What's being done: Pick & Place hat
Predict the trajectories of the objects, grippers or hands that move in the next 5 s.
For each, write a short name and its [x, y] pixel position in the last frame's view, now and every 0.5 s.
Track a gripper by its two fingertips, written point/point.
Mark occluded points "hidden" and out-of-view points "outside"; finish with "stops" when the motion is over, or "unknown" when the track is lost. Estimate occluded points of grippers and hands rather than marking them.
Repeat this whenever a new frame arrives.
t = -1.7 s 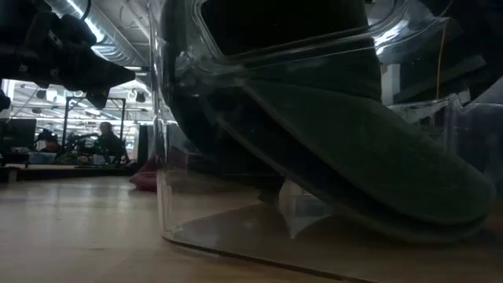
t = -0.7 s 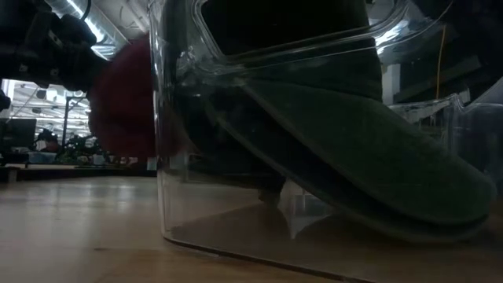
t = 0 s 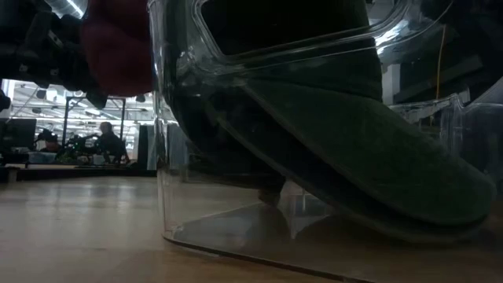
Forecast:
maroon cap: [140, 42] [167, 28] hidden hidden [385, 25] [391, 38] [396, 50] [377, 87] [367, 64] [368, 32] [362, 11]
robot's right gripper: outside outside outside outside outside [368, 10]/[366, 12] outside [359, 50]/[358, 51] [352, 44]/[351, 46] outside outside

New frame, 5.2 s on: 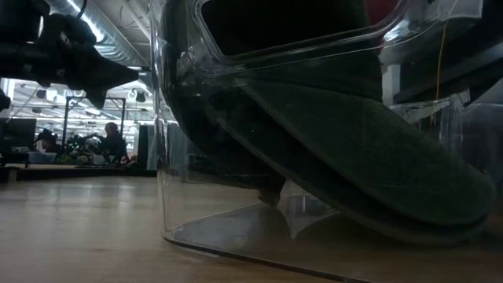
maroon cap: [357, 5] hidden hidden hidden hidden hidden hidden [160, 28] [173, 36] hidden hidden
robot's left gripper: [138, 77]/[138, 76] [139, 54]/[139, 53] [139, 40]/[138, 38] [171, 15]/[169, 4] [198, 4]/outside [206, 6]/outside outside [196, 1]/[196, 0] [210, 13]/[210, 13] [229, 12]/[229, 11] [236, 11]/[236, 11]
robot's right gripper: outside outside outside outside outside outside [249, 1]/[248, 10] [246, 14]/[246, 33] [235, 20]/[239, 31] [230, 26]/[237, 45] [224, 31]/[232, 47]

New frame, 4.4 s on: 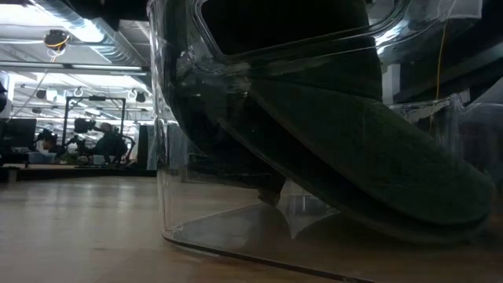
maroon cap: hidden hidden hidden hidden hidden [358, 57] [368, 82] [371, 113] [358, 115] [353, 119] [352, 119]
robot's left gripper: [228, 12]/[228, 12] [236, 12]/[236, 11] [233, 10]/[233, 8] [230, 15]/outside [223, 5]/outside [224, 4]/outside [224, 2]/outside stops
robot's right gripper: [231, 24]/[238, 42] [224, 28]/[233, 47] [228, 36]/[229, 38] [239, 47]/[239, 48] [273, 30]/[273, 30] [319, 28]/[319, 29] [354, 47]/[354, 47] [355, 73]/[355, 73] [358, 83]/[358, 84] [362, 100]/[362, 100] [364, 107]/[364, 108]

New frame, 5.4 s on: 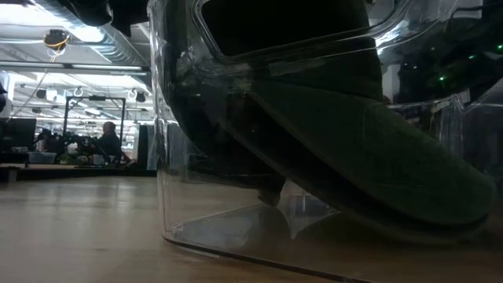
robot's left gripper: [226, 1]/outside [226, 1]/outside [226, 1]/outside [226, 0]/outside outside outside outside [229, 15]/outside [225, 25]/[221, 2] [215, 41]/[219, 22] [201, 70]/[209, 57]
robot's right gripper: [364, 111]/[364, 112] [369, 123]/[369, 123] [366, 120]/[368, 122] [361, 97]/[367, 104] [355, 54]/[360, 66] [347, 21]/[349, 40] [339, 14]/[337, 37] [329, 16]/[325, 45] [321, 25]/[317, 50] [324, 39]/[316, 56] [333, 53]/[325, 67]

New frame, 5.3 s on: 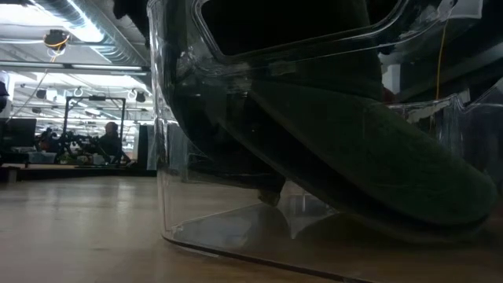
gray cap: hidden hidden hidden hidden hidden [174, 157] [181, 134] hidden hidden hidden hidden
robot's left gripper: [199, 95]/[208, 89] [210, 126]/[217, 127] [208, 126]/[216, 126] [207, 142]/[217, 145] [196, 159]/[202, 161] [178, 170]/[178, 170] [196, 136]/[196, 136] [218, 121]/[218, 121] [228, 114]/[229, 114] [229, 113]/[229, 113] [232, 111]/[234, 110]
robot's right gripper: [332, 56]/[325, 70] [328, 61]/[325, 73] [328, 61]/[326, 74] [328, 61]/[326, 74] [329, 62]/[328, 76] [330, 63]/[328, 76] [308, 63]/[313, 81] [275, 72]/[283, 93] [265, 87]/[274, 106] [265, 95]/[271, 108] [268, 88]/[269, 91]

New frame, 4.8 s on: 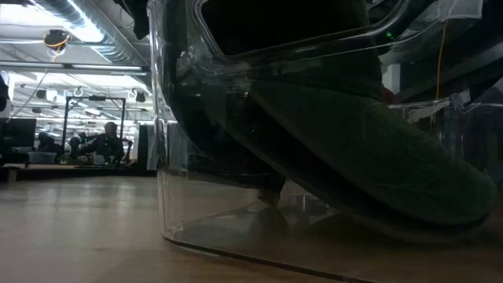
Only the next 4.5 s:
robot's left gripper: [229, 113]/[231, 112] [232, 87]/[237, 80] [242, 35]/[248, 22] [248, 28]/[251, 11] [260, 28]/[259, 9] [262, 16]/outside [259, 6]/[258, 0] [259, 12]/[259, 11] [256, 40]/[256, 40] [243, 29]/[243, 29]
robot's right gripper: [267, 95]/[268, 97] [280, 80]/[280, 81] [276, 41]/[275, 42] [270, 19]/[268, 21] outside/[262, 2] outside outside [270, 11]/[266, 21] [287, 54]/[288, 68] [267, 32]/[271, 43]

